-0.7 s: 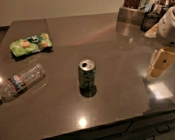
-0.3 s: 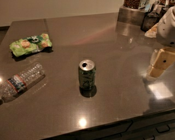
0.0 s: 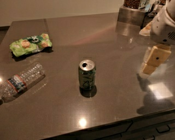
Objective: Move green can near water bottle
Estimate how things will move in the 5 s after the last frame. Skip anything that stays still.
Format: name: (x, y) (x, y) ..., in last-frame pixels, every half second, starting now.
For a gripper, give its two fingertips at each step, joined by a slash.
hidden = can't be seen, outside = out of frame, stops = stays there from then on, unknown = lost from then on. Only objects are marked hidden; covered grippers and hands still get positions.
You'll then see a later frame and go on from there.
green soda can: (87, 75) (87, 75) (87, 75) (87, 75) (87, 75) (86, 73) (85, 72) (83, 68) (79, 61) (75, 55) (68, 56)
robot gripper: (143, 76)/(140, 33) (128, 71)/(126, 32) (114, 75)/(112, 36) (102, 81)/(100, 41) (92, 85)/(90, 44) (87, 81)/(86, 49) (83, 77)/(82, 54) (79, 71)/(78, 55) (74, 61)/(74, 48) (69, 55)/(69, 42) (63, 57)/(63, 43)

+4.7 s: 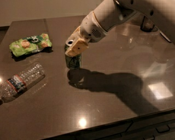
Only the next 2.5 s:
green soda can: (73, 54) (66, 58) (59, 61) (54, 64) (52, 67) (52, 70)
robot gripper: (68, 54)/(67, 41) (60, 58)/(60, 44) (53, 62)/(53, 47) (47, 66)/(47, 49) (46, 70)/(46, 53) (46, 72)/(45, 56)

